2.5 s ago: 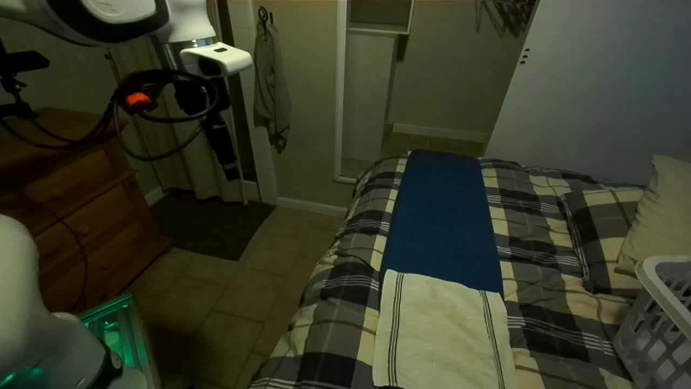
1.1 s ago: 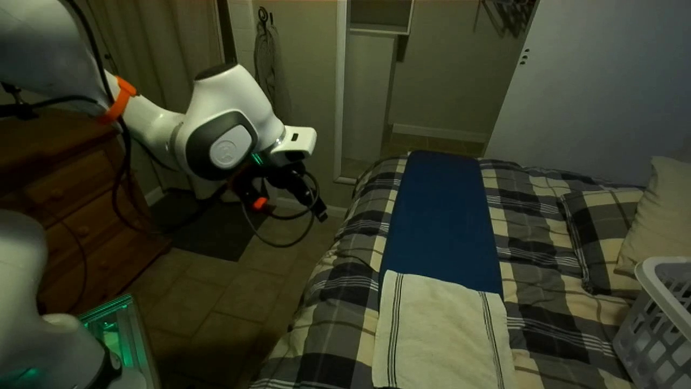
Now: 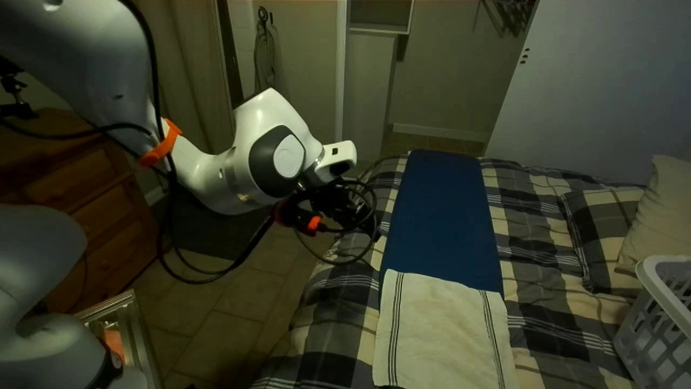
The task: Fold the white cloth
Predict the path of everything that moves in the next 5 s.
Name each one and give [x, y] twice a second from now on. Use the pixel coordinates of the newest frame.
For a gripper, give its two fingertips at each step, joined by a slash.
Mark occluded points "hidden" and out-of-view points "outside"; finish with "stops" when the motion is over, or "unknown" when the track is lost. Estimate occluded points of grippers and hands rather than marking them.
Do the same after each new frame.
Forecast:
gripper: [376, 238]/[350, 228] [374, 263]/[349, 256] [381, 288]/[358, 277] [392, 288]/[372, 275] [402, 294]/[383, 279] [402, 294]/[384, 276] [397, 290]/[381, 269] [397, 288]/[381, 268] [395, 285]/[379, 266] [396, 281]/[386, 271] [405, 281]/[404, 280]

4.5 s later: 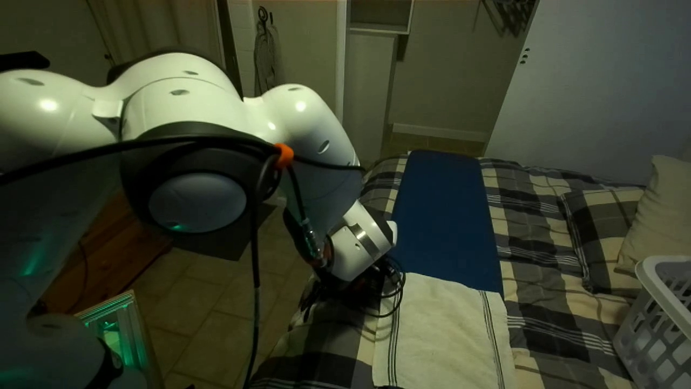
gripper: [395, 281]/[384, 271] [404, 281]/[403, 279] [425, 291]/[424, 289] [430, 294]/[428, 292] stops

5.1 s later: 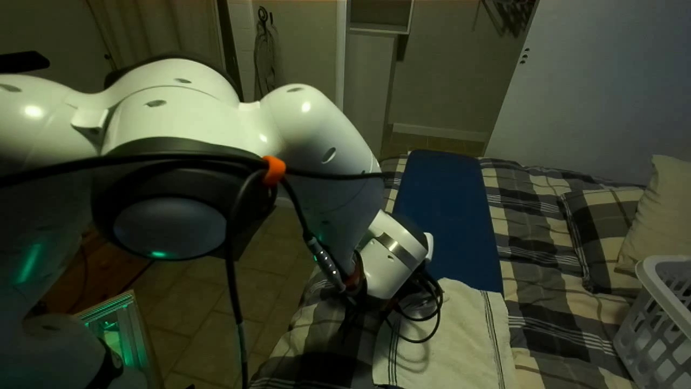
white cloth with dark stripes: [445, 338] [449, 339] [452, 342] [454, 344] [457, 348] [460, 352] [461, 354] stops
gripper: [437, 293]/[435, 291] [459, 293]/[458, 292] [482, 314]/[480, 312] [489, 329]/[487, 328] [508, 347]/[506, 345] [521, 372]/[519, 370] [525, 385]/[522, 383] outside/[521, 388] outside/[517, 385] outside outside

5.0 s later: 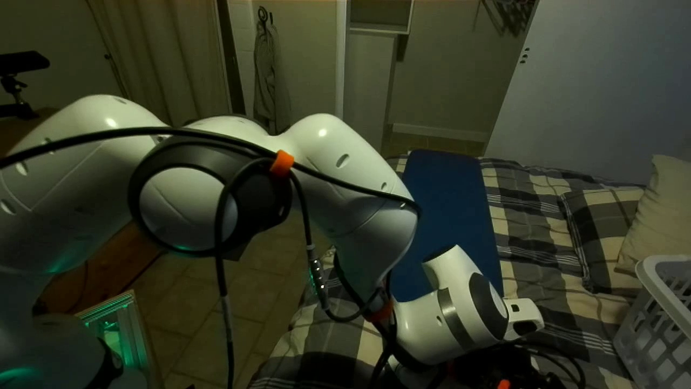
gripper: outside outside/[513, 384] [545, 373]/[510, 346] [515, 321]/[489, 294] [510, 305]/[484, 282] [517, 310]/[491, 287] [514, 309]/[502, 299] [514, 299]/[512, 298] [524, 306]/[523, 305] [513, 311]/[511, 309] [498, 328]/[497, 326]

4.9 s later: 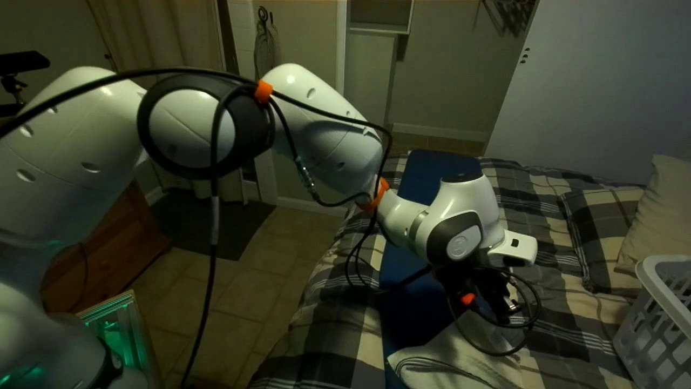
white cloth with dark stripes: [464, 359] [459, 364] [455, 367] [451, 368] [448, 367] stops
gripper: [505, 323]/[503, 321] [477, 340]/[476, 339] [475, 352]/[474, 351] [458, 362]/[456, 360] [440, 365]/[439, 364] [426, 363]/[424, 362] [420, 361]/[409, 350] [412, 354]/[392, 333] [435, 333]/[411, 309] [490, 295]/[456, 267] [499, 278]/[468, 246]

